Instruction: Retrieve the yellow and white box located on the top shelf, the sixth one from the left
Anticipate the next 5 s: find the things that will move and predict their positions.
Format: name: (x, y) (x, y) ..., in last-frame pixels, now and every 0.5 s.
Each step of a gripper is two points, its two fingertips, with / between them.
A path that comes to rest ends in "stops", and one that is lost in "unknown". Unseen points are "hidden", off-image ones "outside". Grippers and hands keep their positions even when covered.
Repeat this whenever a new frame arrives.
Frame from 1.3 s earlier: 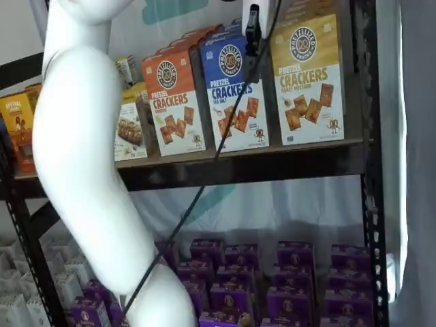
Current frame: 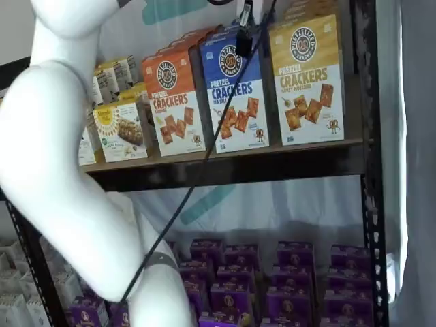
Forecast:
robot gripper: (243, 56)/(250, 59) (257, 52)/(262, 52) (271, 47)/(274, 45) (279, 46)/(281, 43) (282, 47)/(284, 43) (284, 48)/(288, 43) (285, 50)/(289, 46) (286, 53)/(289, 48) stops

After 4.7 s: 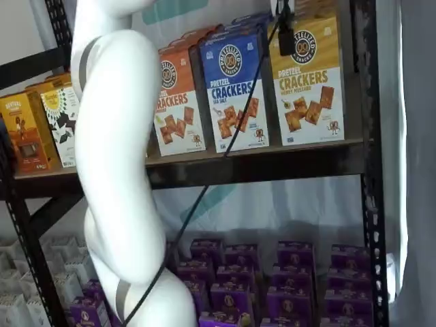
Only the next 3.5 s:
yellow and white pretzel cracker box: (308, 82) (308, 82) (304, 80) (298, 80) (292, 82) (265, 103) (238, 125) (222, 138)
robot gripper: (287, 55)/(290, 50) (288, 53)/(291, 50) (285, 50)/(288, 48) (279, 52)/(283, 49) (268, 52)/(274, 49) (240, 73)/(247, 70) (212, 95)/(220, 91) (196, 108)/(204, 104)

